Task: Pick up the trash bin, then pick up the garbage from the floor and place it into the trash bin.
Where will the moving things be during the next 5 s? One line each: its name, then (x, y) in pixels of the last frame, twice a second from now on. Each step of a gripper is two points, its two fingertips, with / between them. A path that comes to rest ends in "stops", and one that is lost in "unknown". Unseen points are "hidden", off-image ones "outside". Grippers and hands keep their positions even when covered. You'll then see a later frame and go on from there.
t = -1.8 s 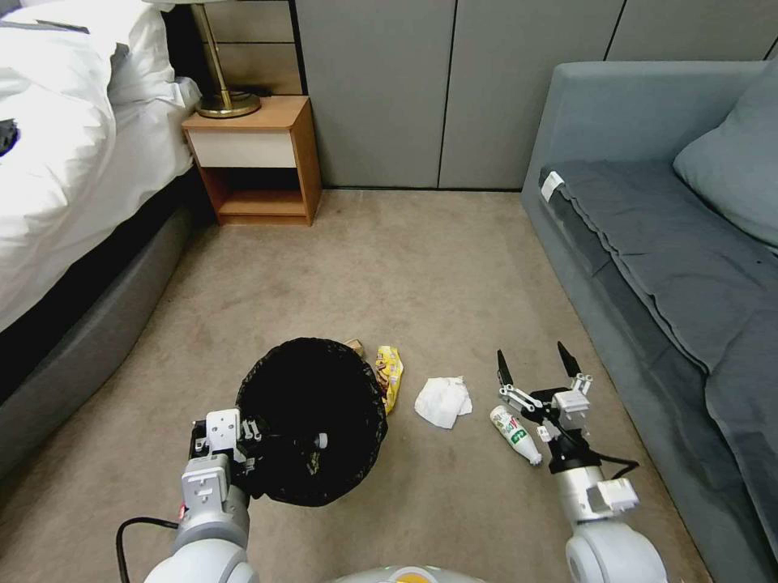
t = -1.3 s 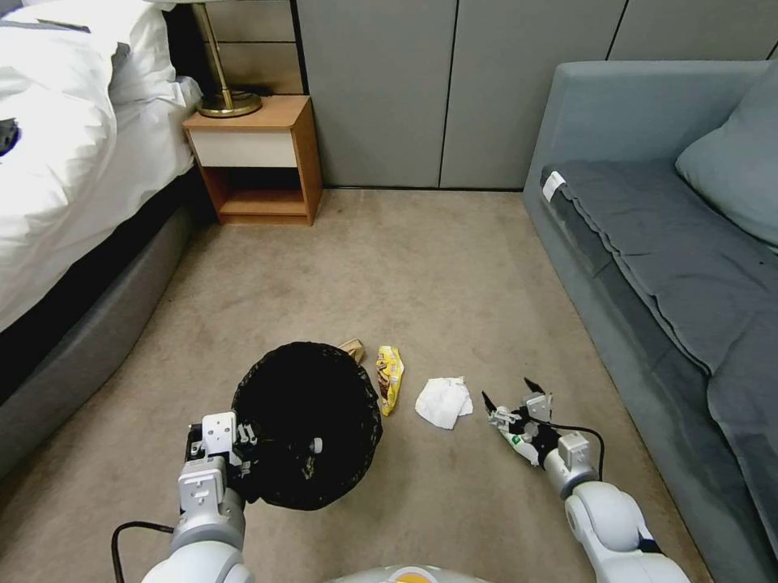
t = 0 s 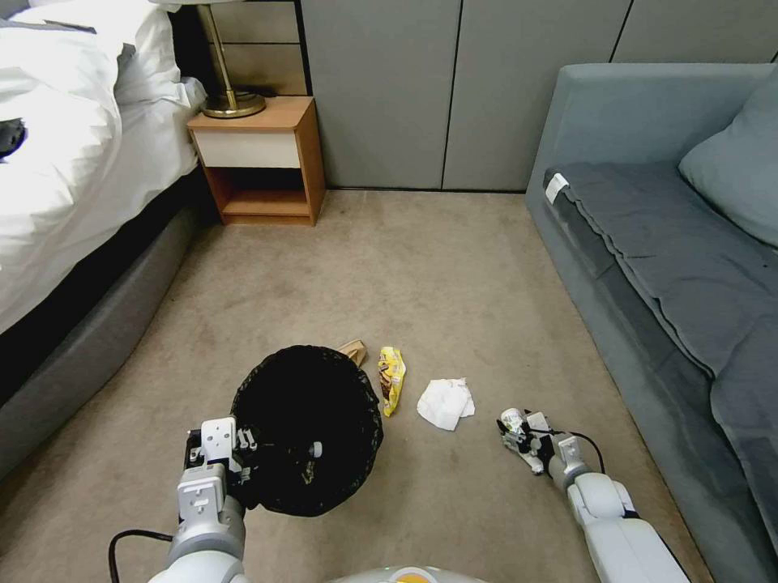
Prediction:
black lined trash bin: (308, 431) (309, 430) (311, 429) (316, 431) (324, 435) (328, 436) (327, 435) (321, 431) (311, 426) stops
white bottle with green label: (520, 437) (523, 431) (519, 402) (465, 317) (348, 378) (332, 407) (332, 453) (314, 468) (305, 463) stops
robot's left gripper: (235, 412)/(236, 412) (236, 410)/(237, 410) (238, 410)/(239, 410) (247, 413)/(248, 413) (253, 416)/(254, 415) (259, 416)/(260, 416) (256, 414)/(257, 414) (251, 411)/(252, 411) (240, 408)/(241, 408) stops
robot's right gripper: (527, 417)/(500, 428) (521, 422)/(505, 427) (517, 379)/(504, 383) (443, 258)/(429, 268) (327, 350)/(315, 363) (316, 387)/(306, 398) (330, 382)/(297, 417) (363, 331)/(312, 378) (537, 277)/(467, 300) (535, 354)/(474, 366) (487, 343)/(437, 356)

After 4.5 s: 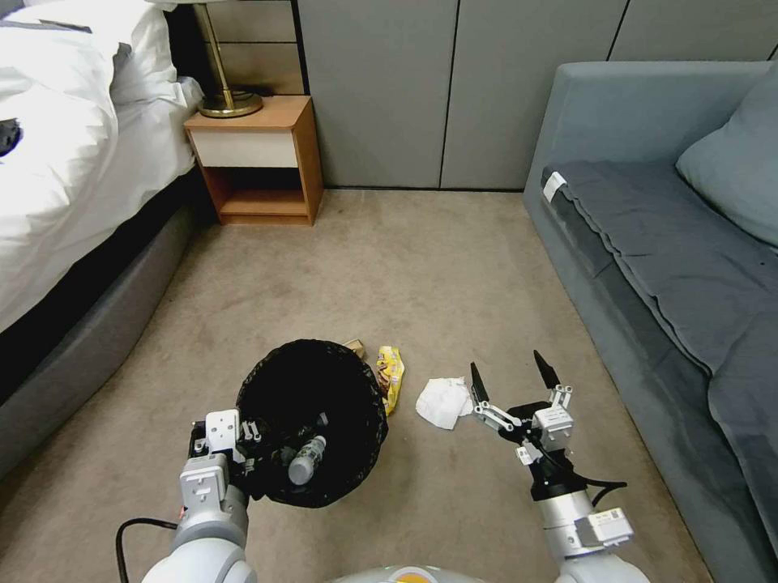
crumpled white tissue: (444, 401) (444, 401) (444, 401) (444, 401) (442, 401) (441, 402) (448, 388) (428, 337) (380, 310) (318, 423) (313, 422)
robot's right gripper: (535, 354)/(474, 366) (487, 343)/(437, 356) (459, 368)/(419, 380) (474, 382)/(438, 390) (467, 399)/(441, 405) (448, 403)/(442, 404) (451, 394)/(450, 394) (464, 295)/(464, 295) (350, 357)/(349, 357) (324, 429)/(324, 430) (325, 406)/(307, 429)

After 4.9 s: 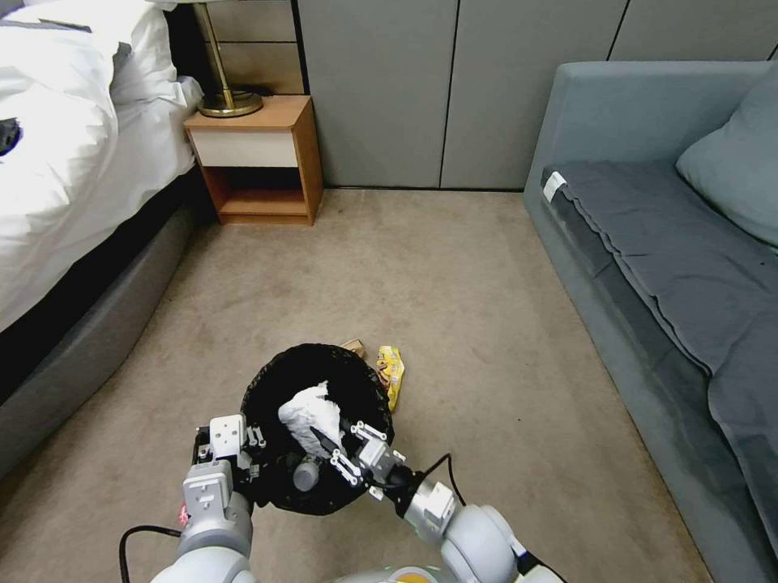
crumpled white tissue: (311, 420) (322, 428) (328, 435) (317, 433) (314, 427) (315, 428) (313, 428) (311, 432) stops
yellow snack wrapper: (389, 379) (389, 379) (389, 379) (389, 379) (390, 379) (407, 379) (445, 382) (472, 387) (470, 387) (471, 389) (474, 393)
small white and clear wrapper: hidden hidden hidden hidden hidden hidden (402, 434) (426, 435) stops
crumpled brown paper bag: (333, 360) (333, 360) (333, 360) (333, 360) (334, 360) (351, 358) (390, 356) (418, 356) stops
robot's right gripper: (325, 411)/(310, 430) (341, 394)/(306, 438) (350, 379)/(311, 427) (453, 289)/(392, 324) (520, 337)/(460, 352) (514, 327)/(455, 343) (497, 310)/(441, 325) (477, 317)/(430, 328) (481, 347)/(444, 354) (489, 354)/(454, 358) (484, 387)/(463, 389)

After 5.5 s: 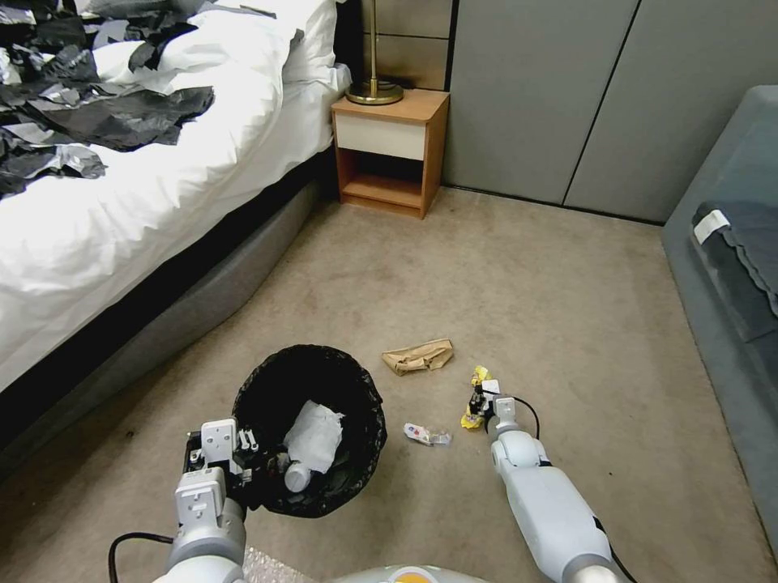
black lined trash bin: (310, 431) (314, 430) (318, 430) (325, 432) (329, 432) (331, 432) (328, 428) (316, 422) (307, 419) stops
white bottle with green label: (303, 469) (307, 466) (311, 467) (317, 468) (321, 469) (322, 467) (321, 463) (310, 458) (301, 455) stops
crumpled white tissue: (314, 435) (318, 434) (322, 434) (329, 435) (333, 436) (332, 436) (330, 434) (318, 429) (309, 426) (307, 428) (309, 432)
yellow snack wrapper: (477, 397) (475, 363) (393, 388) (330, 445) (321, 434) (324, 411) (330, 402) (324, 394) (315, 391) stops
robot's left gripper: (237, 412)/(238, 412) (241, 412)/(242, 411) (250, 412)/(250, 412) (251, 411)/(252, 411) (259, 410)/(260, 410) (261, 411)/(262, 411) (259, 406)/(260, 406) (249, 405)/(250, 405) (233, 400)/(234, 400) stops
robot's right gripper: (479, 387)/(478, 387) (480, 361)/(479, 361) (380, 329)/(380, 329) (308, 444)/(308, 444) (310, 406)/(302, 415) (328, 367)/(299, 399) (341, 366)/(298, 413) (384, 323)/(332, 367) (506, 351)/(448, 370) (473, 367)/(430, 391) (428, 415)/(403, 453)

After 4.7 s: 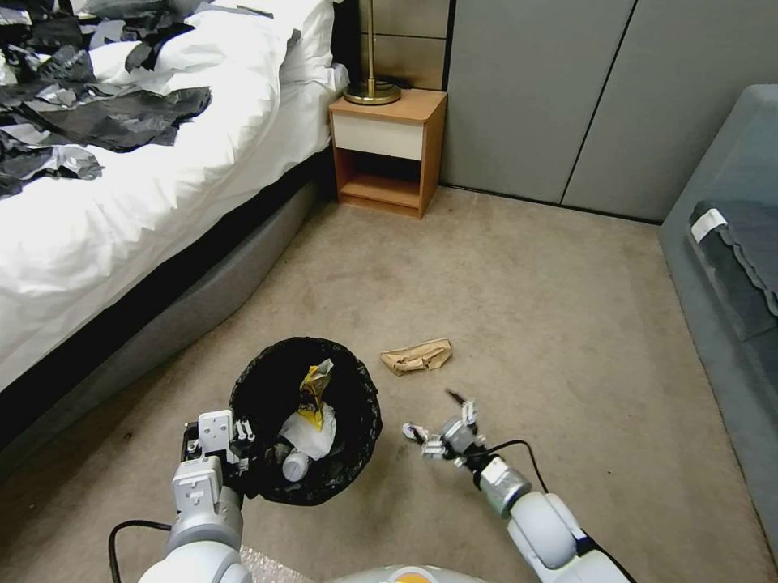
black lined trash bin: (305, 421) (308, 426) (308, 426) (309, 426) (309, 425) (312, 427) (314, 428) (321, 429) (327, 434) (324, 434) (309, 425)
white bottle with green label: (300, 458) (301, 463) (302, 463) (303, 462) (303, 461) (305, 462) (306, 464) (313, 466) (319, 470) (317, 470) (302, 461)
crumpled white tissue: (308, 430) (310, 434) (310, 434) (310, 433) (312, 433) (314, 434) (315, 436) (322, 438) (326, 440) (324, 440) (311, 432)
yellow snack wrapper: (315, 394) (316, 397) (317, 398) (317, 398) (318, 396) (321, 398) (322, 399) (330, 402) (335, 404) (332, 404) (316, 396)
small white and clear wrapper: (425, 435) (425, 435) (423, 428) (421, 424) (421, 404) (418, 335) (357, 353) (323, 409) (317, 434) (316, 441) (303, 435)
robot's left gripper: (234, 404)/(235, 404) (236, 407)/(237, 407) (238, 408)/(239, 408) (237, 408)/(238, 408) (238, 406)/(239, 406) (241, 405)/(242, 405) (244, 408)/(245, 408) (251, 410)/(252, 410) (258, 413)/(259, 413) (256, 412)/(257, 412) (236, 408)/(237, 408)
robot's right gripper: (449, 387)/(414, 419) (437, 414)/(412, 450) (447, 407)/(423, 435) (425, 415)/(413, 429) (423, 418)/(423, 418) (433, 345)/(433, 345) (344, 355)/(343, 355) (314, 426)/(314, 426) (321, 402)/(301, 427) (338, 388)/(298, 437) (448, 332)/(390, 357)

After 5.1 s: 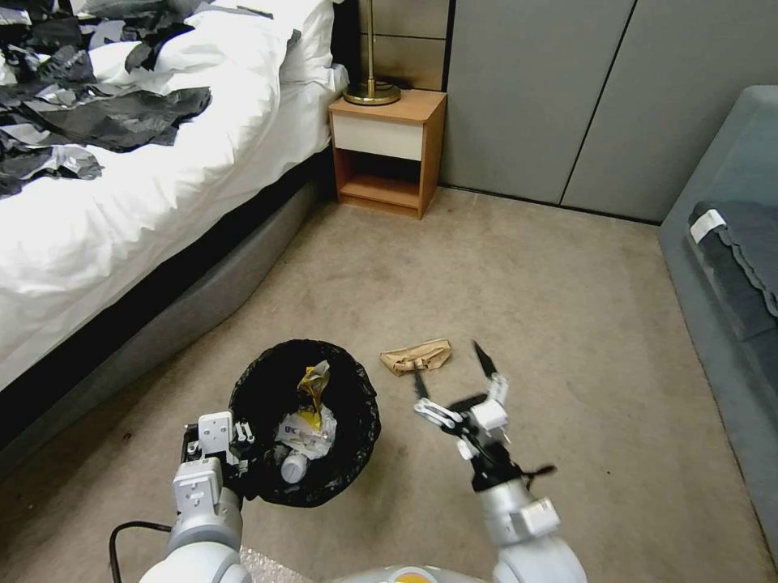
crumpled brown paper bag: (417, 356) (417, 357) (417, 373) (417, 390) (417, 394) (417, 394) (417, 394) (417, 394) (413, 385) (416, 386) (413, 345)
robot's right gripper: (477, 348)/(418, 365) (495, 359)/(437, 371) (493, 355)/(437, 368) (490, 351)/(435, 366) (475, 328)/(432, 360) (431, 358)/(422, 402) (430, 379)/(424, 421) (431, 370)/(421, 404) (419, 381)/(415, 395) (414, 397)/(414, 397) (415, 361)/(415, 361)

